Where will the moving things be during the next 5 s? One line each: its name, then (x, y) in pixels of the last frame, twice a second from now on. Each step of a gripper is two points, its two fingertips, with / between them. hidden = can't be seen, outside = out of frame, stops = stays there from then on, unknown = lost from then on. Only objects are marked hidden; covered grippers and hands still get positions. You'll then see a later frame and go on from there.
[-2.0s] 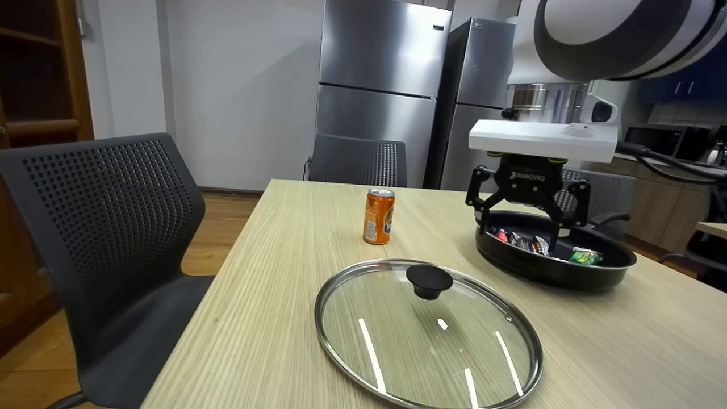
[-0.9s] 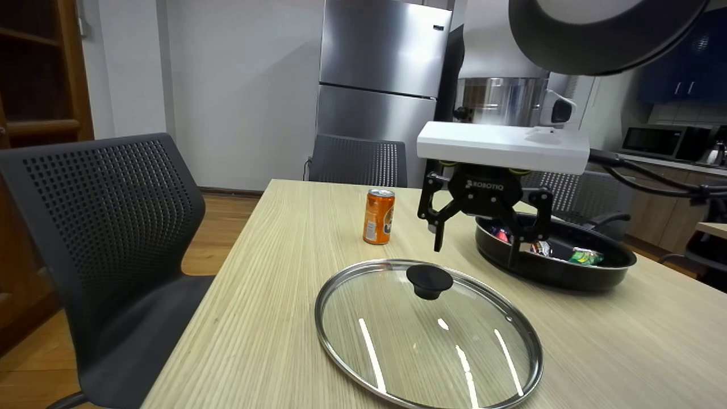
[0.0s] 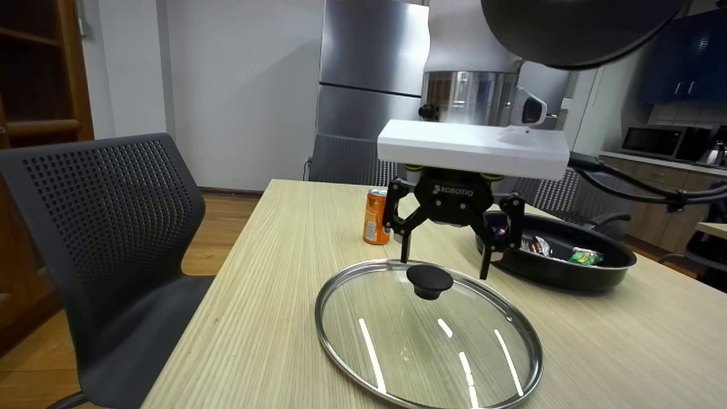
glass lid with black knob: (428, 334) (428, 334) (428, 334) (428, 334) (426, 333) (434, 323) (443, 312) (470, 272) (496, 234) (521, 211) (542, 199)
gripper: (479, 273)/(407, 261) (478, 281)/(406, 269) (472, 282)/(403, 269) (464, 289)/(396, 275) (449, 290)/(404, 281) (452, 290)/(407, 280) (466, 272)/(421, 261) (493, 239)/(449, 227) (517, 201)/(475, 188) (545, 185)/(506, 172) (566, 177)/(527, 164)

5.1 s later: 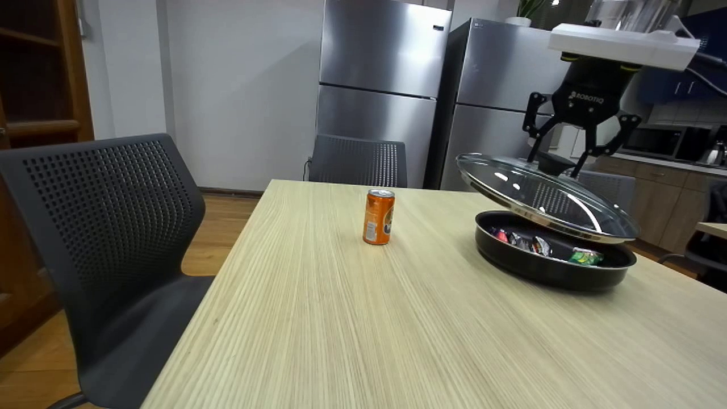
glass lid with black knob: (546, 197) (553, 200) (549, 212) (545, 215) (546, 215) (549, 224) (551, 229) (553, 230) stops
gripper: (571, 175)/(532, 163) (576, 180)/(539, 169) (567, 194)/(533, 184) (562, 198)/(531, 189) (563, 197)/(531, 189) (565, 208)/(534, 200) (566, 213)/(535, 206) (567, 212)/(536, 205) (573, 217)/(541, 210) stops

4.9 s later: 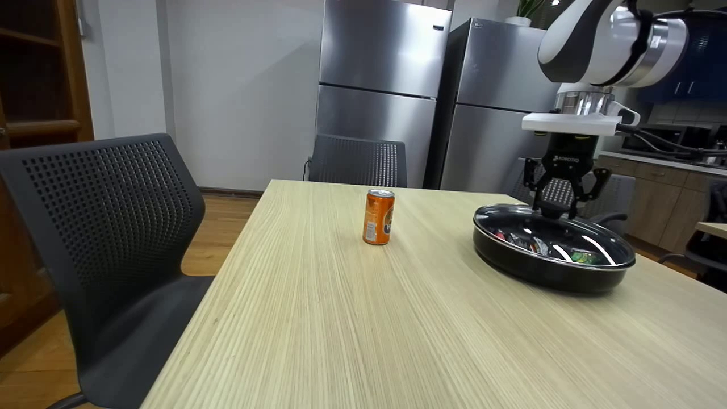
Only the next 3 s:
gripper: (570, 219)/(537, 212) (576, 218)/(532, 209) (584, 206)/(535, 195) (607, 191)/(552, 179) (637, 187)/(573, 172) (653, 189)/(584, 172) (653, 190)/(584, 172)

